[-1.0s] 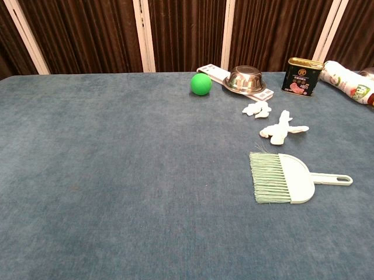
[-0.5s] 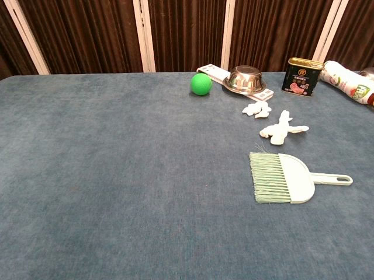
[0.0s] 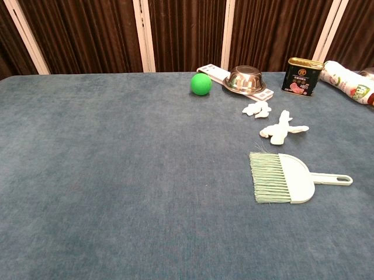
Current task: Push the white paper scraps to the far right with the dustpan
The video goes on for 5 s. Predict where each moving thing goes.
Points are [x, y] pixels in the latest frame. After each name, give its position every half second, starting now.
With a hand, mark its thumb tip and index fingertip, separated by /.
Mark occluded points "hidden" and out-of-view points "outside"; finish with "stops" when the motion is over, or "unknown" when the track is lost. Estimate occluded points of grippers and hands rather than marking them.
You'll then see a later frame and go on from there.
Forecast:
pale green hand brush: [290, 178] [290, 178] [290, 178] [290, 178] [290, 178] [288, 178] [290, 155] [272, 139] [281, 129] [317, 101] [319, 79]
large clump of white paper scraps: [282, 129] [282, 129] [282, 129] [282, 129] [282, 129] [282, 129] [282, 129] [282, 129] [282, 129] [298, 123] [301, 123]
five-fingered robot hand: outside [354, 169]/[341, 144] [330, 182]/[320, 161] [330, 187]/[324, 169] [328, 188]/[325, 174] [327, 184]/[324, 172] [332, 150]/[329, 139] [313, 129]/[310, 118] [318, 117]/[315, 107] [357, 87]/[353, 76] [359, 61]/[355, 48]

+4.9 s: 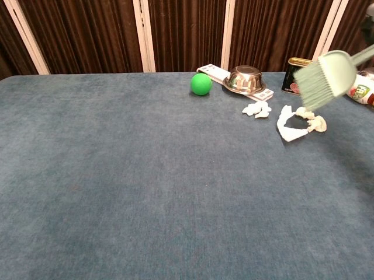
pale green hand brush: [332, 77] [268, 85] [259, 110] [315, 86] [311, 83] [303, 100] [332, 99] [347, 85] [318, 110] [283, 150] [272, 166]
small white paper scrap: [258, 109] [258, 109] hidden [298, 98] [301, 103] hidden [311, 101] stops
large clump of white paper scraps: [301, 123] [303, 123] [303, 123] [309, 122] [310, 123] [309, 124] [329, 120] [339, 117] [337, 117] [337, 117] hidden
five-fingered robot hand: [373, 60]/[370, 47] [300, 65]/[295, 55] [289, 92]/[285, 84] [346, 62]/[341, 53] [344, 54]/[338, 46] [334, 72]/[329, 63] [359, 74]/[357, 65] [373, 63]/[373, 53] [354, 88]/[351, 77] [326, 129]/[320, 117] [313, 148]/[308, 136]

